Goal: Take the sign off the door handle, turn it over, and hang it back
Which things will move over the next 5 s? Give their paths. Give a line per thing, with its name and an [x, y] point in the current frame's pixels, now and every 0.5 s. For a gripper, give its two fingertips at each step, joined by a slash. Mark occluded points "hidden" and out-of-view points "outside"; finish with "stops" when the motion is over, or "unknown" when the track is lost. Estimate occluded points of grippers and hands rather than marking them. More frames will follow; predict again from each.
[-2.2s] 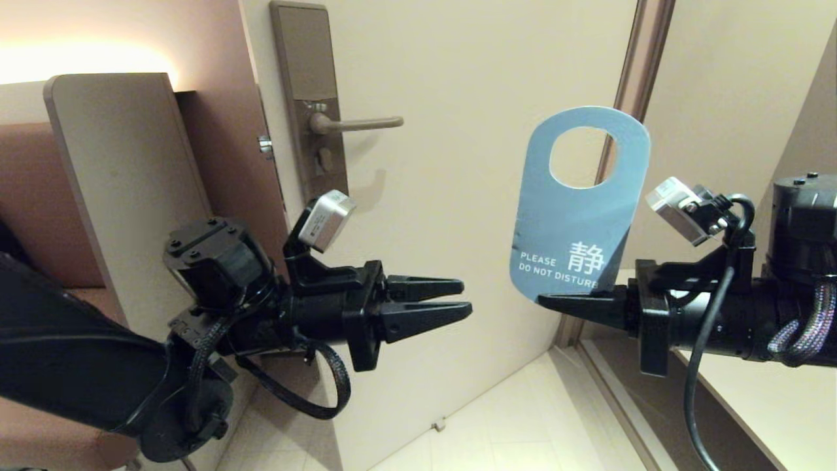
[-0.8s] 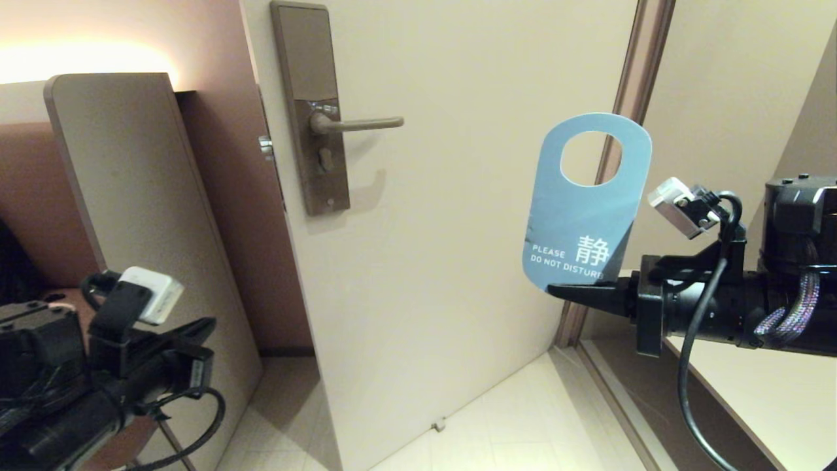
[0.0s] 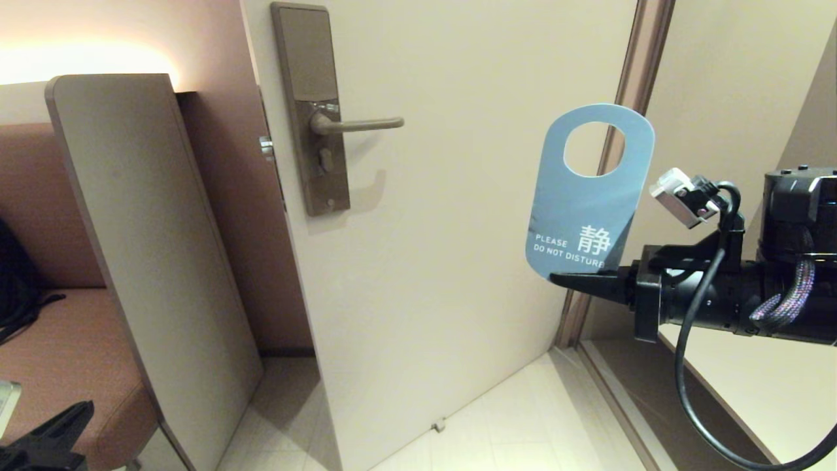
blue do-not-disturb sign: [590, 195] [585, 196] [583, 195] [580, 193] [568, 183] [551, 170] [534, 157] [504, 149] [484, 156] [468, 164] [458, 172]
robot's left gripper: [84, 415]/[87, 415] outside outside outside stops
robot's right gripper: [554, 272]/[555, 272] [552, 273]/[552, 272] [548, 272]/[549, 271] [548, 267]/[548, 267] [547, 264]/[547, 263] [534, 245]/[535, 244] [510, 222]/[511, 221] [484, 210]/[484, 210] [469, 214]/[470, 214] [459, 211]/[460, 210] [459, 222]/[460, 221]

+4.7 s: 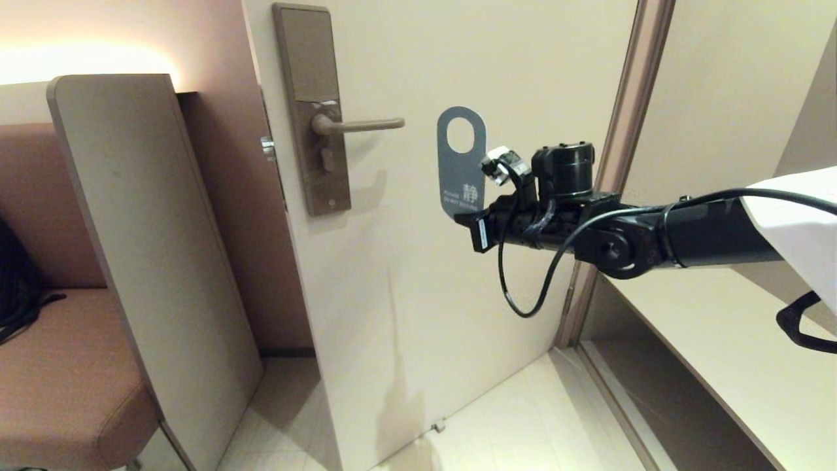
blue do-not-disturb sign: [462, 166] [456, 176] [466, 171] [518, 158] [593, 138] [672, 143] [753, 198] [816, 274] [823, 363] [823, 418] [827, 445]
robot's right gripper: [458, 213]/[459, 213] [458, 223]/[459, 222] [468, 220]/[469, 219] [511, 211]/[512, 211] [576, 192]/[578, 192] [637, 208]/[638, 208] [703, 271]/[704, 270] [776, 330]/[778, 330] [809, 400]/[811, 399] [814, 454]/[816, 453] outside

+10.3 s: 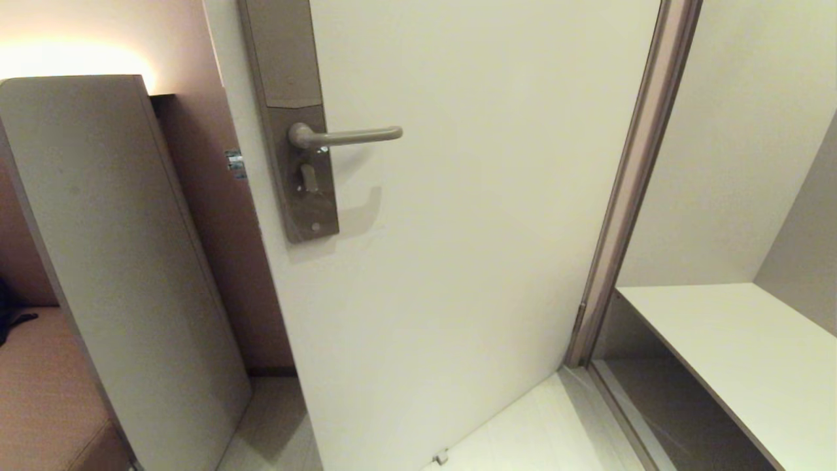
blue do-not-disturb sign: hidden hidden hidden hidden hidden hidden [811, 285] [754, 162] [632, 118] [532, 110] [473, 131]
robot's right gripper: outside outside outside outside outside outside [813, 319]/[815, 319] [698, 244]/[700, 243] [592, 195]/[594, 194] [514, 181]/[516, 181] [472, 197]/[473, 196]

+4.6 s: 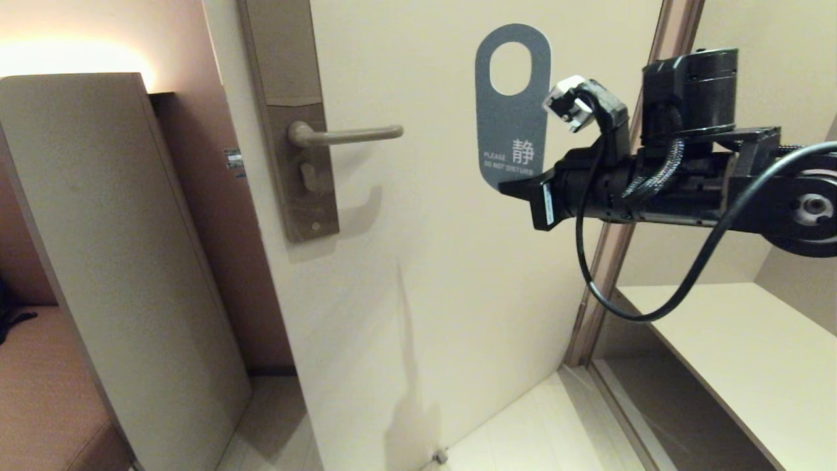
blue do-not-disturb sign: [513, 110] [465, 136] [442, 152] [436, 158] [424, 161] [408, 159] [386, 167] [368, 171] [351, 175] [362, 181] [360, 186]
robot's right gripper: [502, 182]/[503, 181] [468, 196]/[470, 195] [454, 206]/[455, 205] [451, 209]/[452, 208] [440, 210]/[441, 209] [427, 207]/[428, 206] [406, 217]/[408, 216] [382, 230]/[383, 228] [369, 233]/[370, 232] [374, 243]/[375, 241] [364, 261]/[390, 234]

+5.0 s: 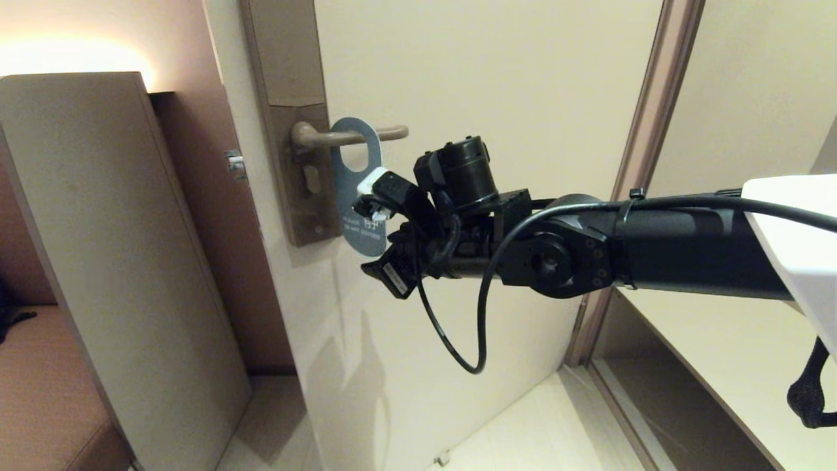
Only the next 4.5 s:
robot's right gripper: [364, 261]/[390, 234] [370, 279]/[409, 237] [393, 267]/[438, 222] [397, 241]/[450, 201] [404, 238]/[447, 206] [417, 213]/[418, 212] [398, 204]/[400, 204] [379, 211]/[381, 210] [358, 203]/[359, 202] [299, 184]/[300, 183]

